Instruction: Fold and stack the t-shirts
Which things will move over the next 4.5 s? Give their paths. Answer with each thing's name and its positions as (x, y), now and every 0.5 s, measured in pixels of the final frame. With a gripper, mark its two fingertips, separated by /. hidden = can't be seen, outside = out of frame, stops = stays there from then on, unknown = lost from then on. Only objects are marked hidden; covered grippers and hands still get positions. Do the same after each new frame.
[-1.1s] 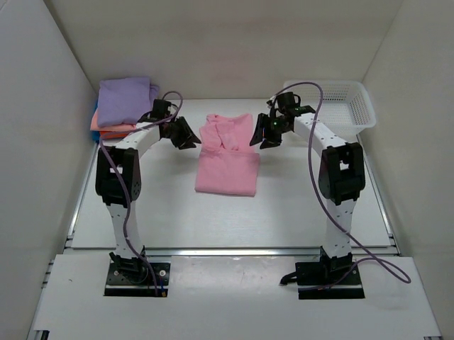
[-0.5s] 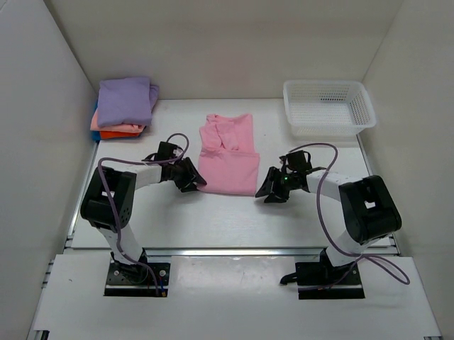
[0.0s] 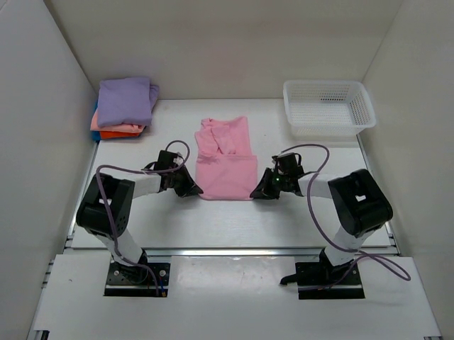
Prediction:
pink t-shirt: (226, 161) (220, 183) (221, 169) (221, 156) (219, 155) (206, 144) (168, 110) (130, 95) (127, 99) (126, 99)
robot's left gripper: (202, 192)/(202, 192) (193, 231)/(193, 231) (196, 152)/(196, 152) (185, 152)/(197, 139) (192, 155)/(208, 147) (192, 149)/(192, 149) (154, 88)/(155, 88) (105, 90)/(106, 90) (86, 91)/(104, 81) (163, 120)/(184, 117)
robot's right gripper: (250, 196)/(252, 196) (253, 234)/(254, 234) (252, 152)/(253, 153) (252, 146)/(261, 149) (250, 153)/(259, 156) (258, 154)/(266, 157) (258, 153)/(267, 156) (252, 162)/(261, 166) (246, 168)/(254, 172) (259, 169)/(268, 172)

